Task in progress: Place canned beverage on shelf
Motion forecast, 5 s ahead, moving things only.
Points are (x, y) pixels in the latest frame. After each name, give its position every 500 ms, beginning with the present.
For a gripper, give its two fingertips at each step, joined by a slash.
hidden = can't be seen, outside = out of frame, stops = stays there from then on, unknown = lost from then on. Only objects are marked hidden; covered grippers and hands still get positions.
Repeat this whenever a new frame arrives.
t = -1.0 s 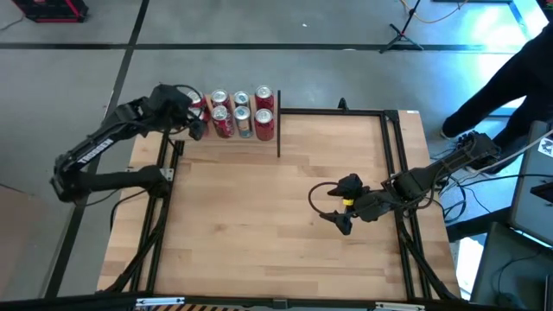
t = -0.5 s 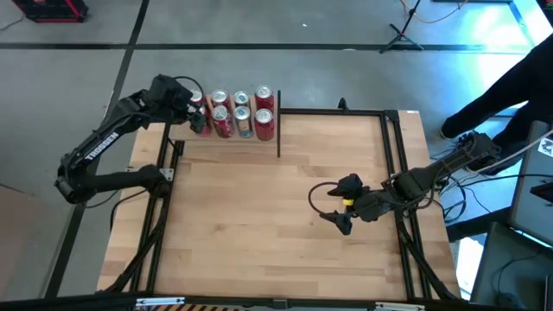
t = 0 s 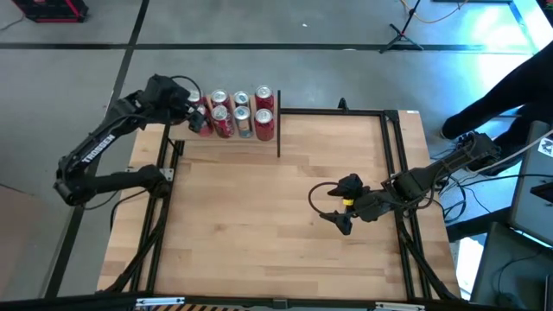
robot's left gripper: (192, 109)/(207, 117) (205, 98)/(210, 107) (236, 145)/(235, 146) (230, 156)/(229, 157) (236, 164)/(236, 165) (234, 174)/(234, 175) (224, 181)/(224, 182) (219, 177)/(219, 178) stops
robot's right gripper: (320, 214)/(328, 194) (315, 215)/(322, 196) (307, 193)/(310, 179) (336, 176)/(336, 173) (348, 173)/(348, 169) (349, 174)/(349, 170) (347, 189)/(347, 184) stops

